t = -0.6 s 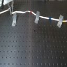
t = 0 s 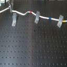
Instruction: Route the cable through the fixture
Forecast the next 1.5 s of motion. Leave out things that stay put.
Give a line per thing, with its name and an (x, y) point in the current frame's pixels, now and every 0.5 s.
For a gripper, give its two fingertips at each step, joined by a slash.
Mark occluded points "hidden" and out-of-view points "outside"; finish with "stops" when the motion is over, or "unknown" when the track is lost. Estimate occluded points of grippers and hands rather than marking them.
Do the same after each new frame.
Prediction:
white cable with colored bands: (33, 13) (33, 13) (33, 14) (33, 15)
robot gripper: (11, 13)/(12, 11) (11, 13)/(12, 12) (8, 15)/(9, 14) (8, 19)/(9, 17)

